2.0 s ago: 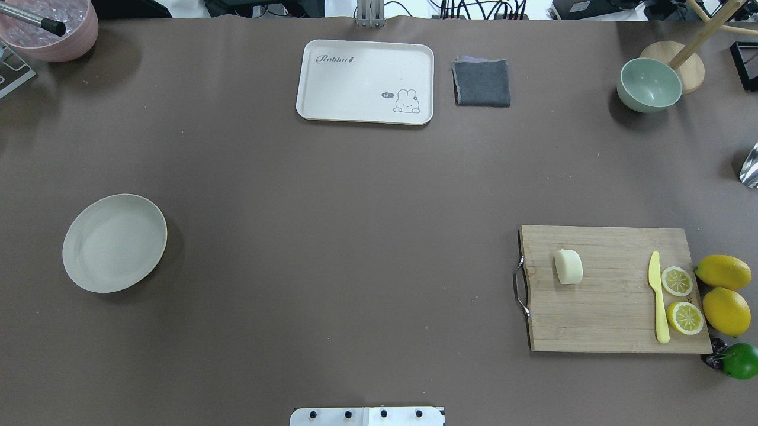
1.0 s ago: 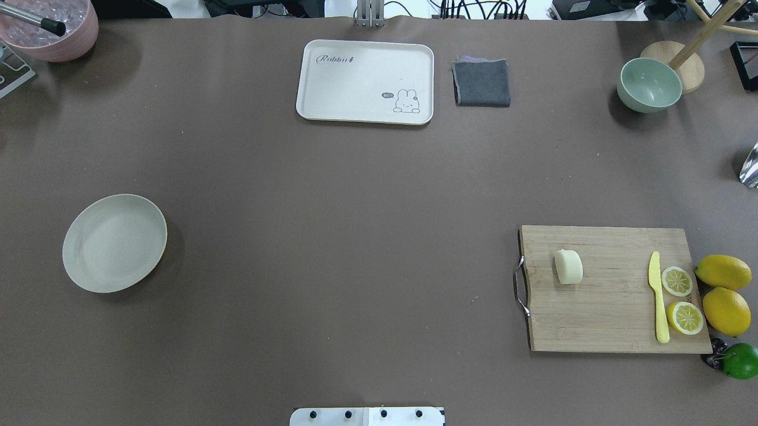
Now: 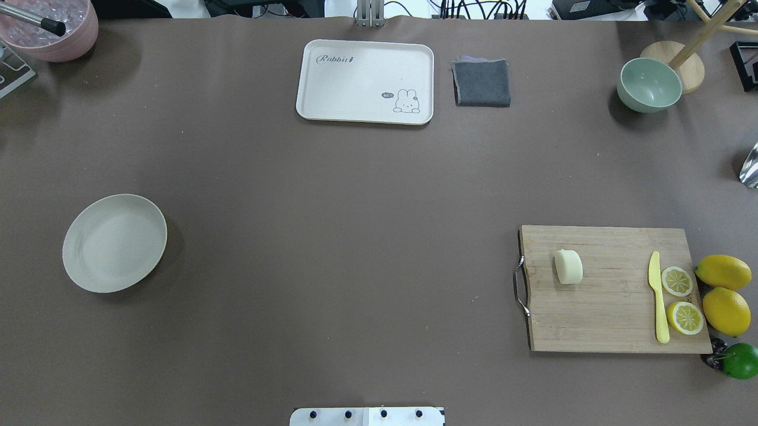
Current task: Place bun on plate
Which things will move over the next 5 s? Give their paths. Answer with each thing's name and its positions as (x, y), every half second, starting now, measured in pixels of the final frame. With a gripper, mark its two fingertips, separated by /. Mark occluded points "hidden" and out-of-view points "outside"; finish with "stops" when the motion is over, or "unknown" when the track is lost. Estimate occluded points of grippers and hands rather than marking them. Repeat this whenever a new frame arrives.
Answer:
round cream plate: (115, 243) (115, 243) (115, 243) (115, 243) (115, 243) (115, 243) (115, 243) (138, 223) (168, 198) (207, 175) (282, 165)
robot's left gripper: outside outside (16, 81)/(56, 90) (64, 150)/(94, 166) (70, 176)/(94, 195) (86, 192)/(106, 211) (92, 199)/(107, 215) (103, 206)/(104, 208) (113, 187)/(114, 188) (162, 150)/(163, 150) (233, 147)/(235, 148)
robot's right gripper: (741, 88)/outside (739, 84)/outside (742, 97)/outside (744, 102)/outside (745, 102)/outside (744, 99)/outside (742, 98)/outside (741, 98)/outside (734, 100)/outside (724, 107)/outside (717, 107)/outside

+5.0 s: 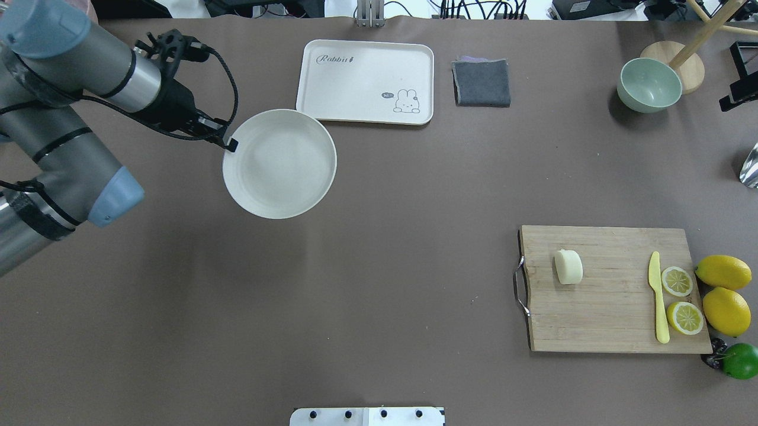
round cream plate: (280, 163) (316, 184) (343, 204) (358, 228) stops
robot's left gripper: (229, 146)/(231, 147) (276, 172)/(278, 173) (307, 205)/(309, 205) (309, 206)/(327, 211) (264, 149)/(302, 155) (225, 109)/(262, 114) (169, 79)/(207, 83) (116, 69)/(152, 75) (103, 71)/(140, 77) (85, 82)/(121, 90) (79, 90)/(115, 98)
robot's right gripper: (718, 107)/outside (712, 108)/(757, 106) (708, 111)/(754, 108) (704, 113)/(750, 109) (691, 118)/(735, 114) (625, 142)/(667, 142) (581, 171)/(623, 173) (554, 215)/(597, 217) (550, 249)/(593, 249) (547, 265)/(581, 263) (547, 260)/(564, 258)

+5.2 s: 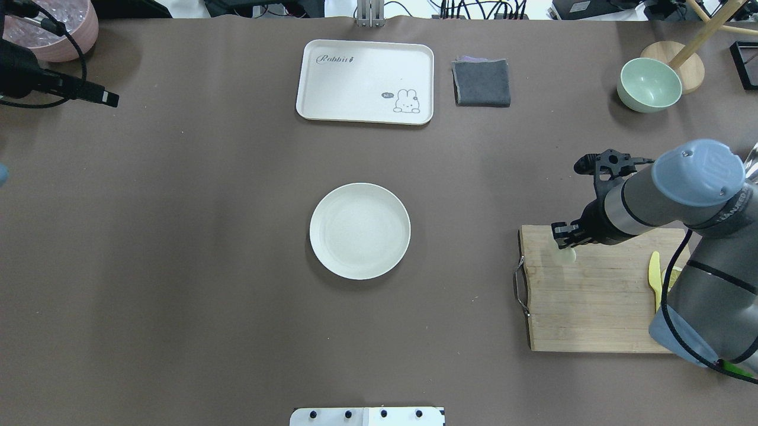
white steamed bun: (566, 246) (520, 221) (474, 196) (430, 187) (393, 200) (368, 217) (360, 209) (355, 197) stops
robot's left gripper: (80, 93)/(115, 101) (86, 95)/(121, 103) (100, 99)/(135, 108) (114, 95)/(148, 105) (123, 91)/(158, 101) (125, 89)/(159, 100) (124, 92)/(158, 102) (122, 89)/(157, 100) (115, 88)/(150, 99) (69, 57)/(108, 64) outside/(33, 19)
robot's right gripper: (554, 246)/(561, 245) (545, 206)/(550, 206) (483, 178)/(487, 178) (425, 179)/(429, 179) (387, 194)/(391, 193) (361, 212)/(365, 212) (354, 219)/(368, 217) (342, 221)/(384, 214) (366, 186)/(409, 183) (444, 125)/(486, 126) (559, 77)/(603, 76)

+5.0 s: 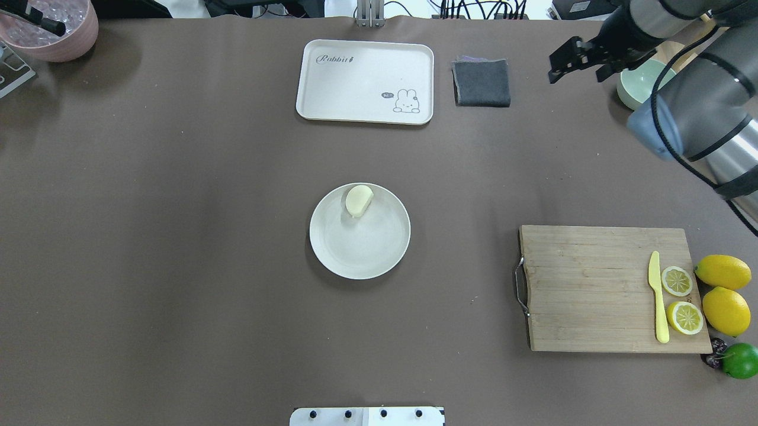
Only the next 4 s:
robot's left gripper: outside/(37, 20) outside outside outside outside outside outside outside outside
robot's right gripper: (552, 79)/(595, 78) (634, 64)/(681, 65) (710, 76)/(757, 76) (742, 95)/outside (752, 99)/outside (754, 94)/outside (735, 85)/outside (725, 86)/outside (724, 85)/outside

